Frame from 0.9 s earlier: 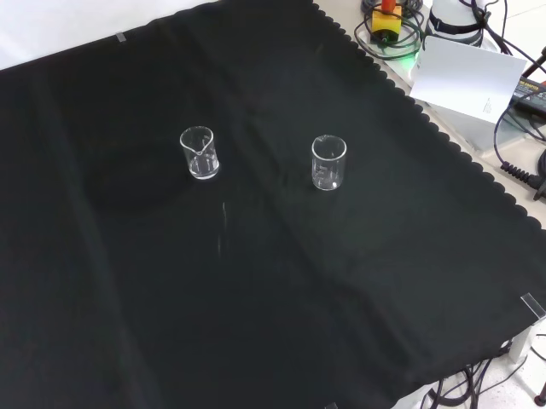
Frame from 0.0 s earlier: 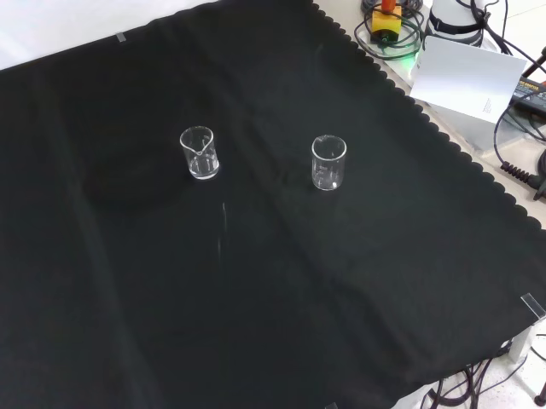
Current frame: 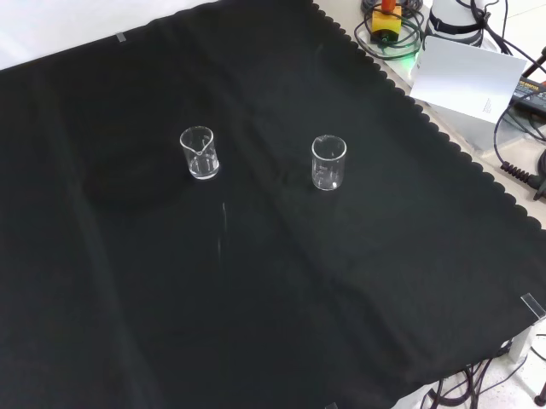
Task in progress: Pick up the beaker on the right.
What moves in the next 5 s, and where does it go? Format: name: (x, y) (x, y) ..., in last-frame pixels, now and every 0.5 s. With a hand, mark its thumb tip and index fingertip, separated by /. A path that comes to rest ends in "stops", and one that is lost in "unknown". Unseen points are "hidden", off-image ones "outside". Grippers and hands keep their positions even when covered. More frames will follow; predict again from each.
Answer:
white and black robot hand: outside outside outside (165, 40)/(217, 45) (163, 42)/(218, 52) (161, 67)/(222, 77) (163, 105)/(222, 105) (161, 126)/(221, 121) (162, 135)/(221, 129) (164, 142)/(223, 134) (169, 150)/(225, 139)

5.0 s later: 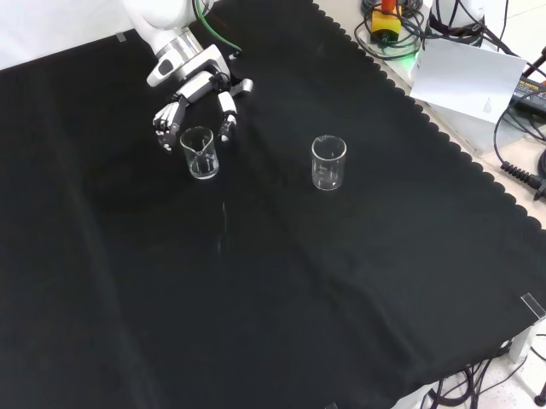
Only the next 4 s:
clear glass beaker with spout: (200, 153) (200, 153) (201, 153) (201, 153) (201, 146) (200, 140) (200, 134) (208, 109) (214, 89)
white and black robot hand: (168, 149)/(224, 139) (175, 157)/(226, 145) (177, 162)/(226, 148) (177, 165)/(225, 153) (178, 158)/(225, 147) (180, 150)/(225, 141) (182, 142)/(224, 135) (187, 118)/(233, 111) (191, 99)/(241, 92)

